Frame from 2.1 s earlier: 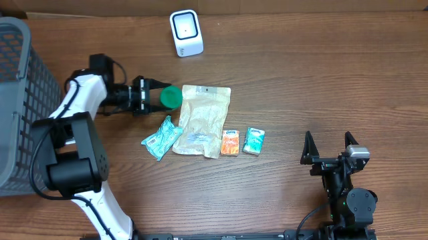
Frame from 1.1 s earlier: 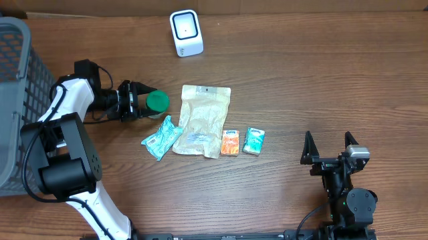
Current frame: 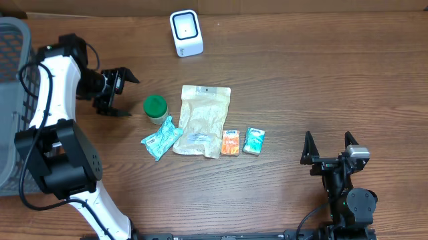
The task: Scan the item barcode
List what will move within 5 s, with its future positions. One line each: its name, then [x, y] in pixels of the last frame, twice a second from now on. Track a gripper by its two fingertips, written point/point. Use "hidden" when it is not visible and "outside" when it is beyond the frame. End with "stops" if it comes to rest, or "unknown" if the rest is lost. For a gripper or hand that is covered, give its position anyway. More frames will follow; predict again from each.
robot's left gripper: [130, 113]/[137, 86] [93, 80]/[117, 52] [73, 58]/[109, 42] [22, 65]/[72, 47] stops
robot's right gripper: [308, 134]/[343, 133] [308, 134]/[343, 133] [308, 134]/[343, 133] [308, 134]/[343, 133] [296, 139]/[328, 132] [295, 135]/[326, 130] [277, 129]/[299, 126] [265, 146]/[276, 151] [259, 146]/[267, 149] [256, 151]/[264, 155] [257, 152]/[257, 152]

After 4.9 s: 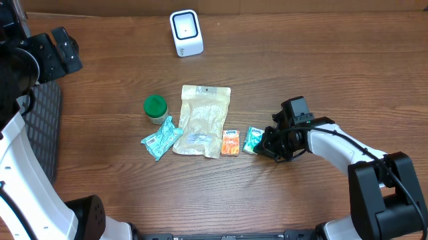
teal tissue pack: [253, 141] [251, 123] [238, 96] [220, 60] [202, 24] [191, 2] hidden hidden hidden hidden [303, 56]
robot's right gripper: [256, 152]/[257, 152] [256, 134]/[256, 134] [245, 111]/[245, 111] [236, 129]/[237, 129] [227, 36]/[227, 36] [200, 20]/[200, 20] [200, 34]/[200, 34] [199, 34]/[199, 34] [197, 24]/[198, 24] [218, 39]/[218, 39] [326, 69]/[326, 69]

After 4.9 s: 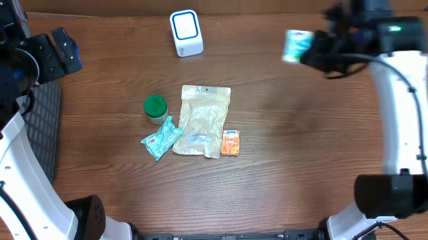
teal tissue pack: [297, 47] [326, 93] [350, 130] stops
orange tissue pack: [230, 143] [230, 143] [230, 143] [230, 143] [231, 141] [233, 139] [237, 138] stops
robot's right gripper: [307, 63]/[307, 63] [347, 109]/[347, 110] [334, 113]/[344, 125] [257, 125]/[267, 128] [230, 153]/[238, 155] [232, 154]/[240, 157] [247, 147]/[247, 147] [251, 133]/[259, 133] [252, 132]/[257, 131] [247, 141]/[257, 139] [249, 140]/[249, 140]

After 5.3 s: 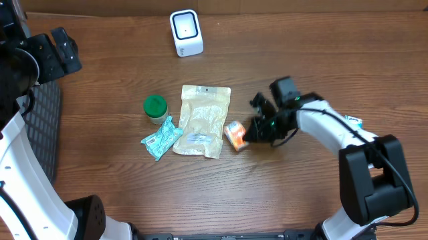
orange tissue pack: [236, 135] [246, 90] [254, 83] [242, 89] [221, 13] hidden [194, 19] [214, 27] [248, 41] [282, 55] [321, 101]
robot's right gripper: [245, 138]/[245, 138] [260, 95]/[260, 95] [263, 93]/[263, 93] [254, 110]/[254, 110] [229, 17]/[229, 17] [199, 17]/[199, 17] [200, 24]/[200, 24] [199, 27]/[199, 27] [189, 41]/[189, 41] [292, 67]/[292, 67] [328, 111]/[328, 111]

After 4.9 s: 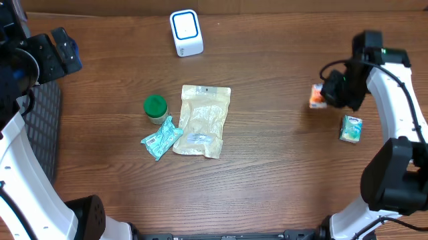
orange tissue pack: [319, 96] [328, 123] [328, 122] [328, 122] hidden hidden hidden [328, 122] stops
beige snack pouch: [203, 121] [203, 121] [203, 121] [203, 121] [203, 121] [230, 122] [258, 122] [274, 124] [271, 124] [269, 124] [267, 125]
robot's right gripper: [325, 104]/[325, 104] [320, 117]/[338, 130] [273, 94]/[291, 103] [223, 110]/[242, 113] [212, 121]/[229, 125] [215, 128]/[215, 128] [256, 112]/[256, 112] [275, 116]/[275, 116] [227, 131]/[244, 124] [271, 97]/[292, 99] [290, 120]/[302, 123]

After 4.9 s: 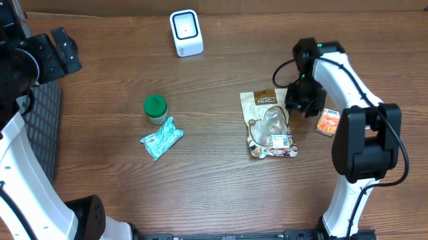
beige snack pouch: [269, 124] [260, 127] [242, 129] [241, 126] [240, 125] [240, 125] [236, 133] [233, 142] [231, 145] stops
robot's right gripper: [291, 115]/[304, 117] [281, 132]/[293, 134] [256, 149]/[272, 148] [214, 142]/[230, 139] [229, 76]/[241, 76] [245, 83]/[251, 83] [263, 116]/[274, 116] [244, 134]/[257, 132] [225, 103]/[242, 98] [223, 120]/[237, 114] [227, 120]/[227, 120]

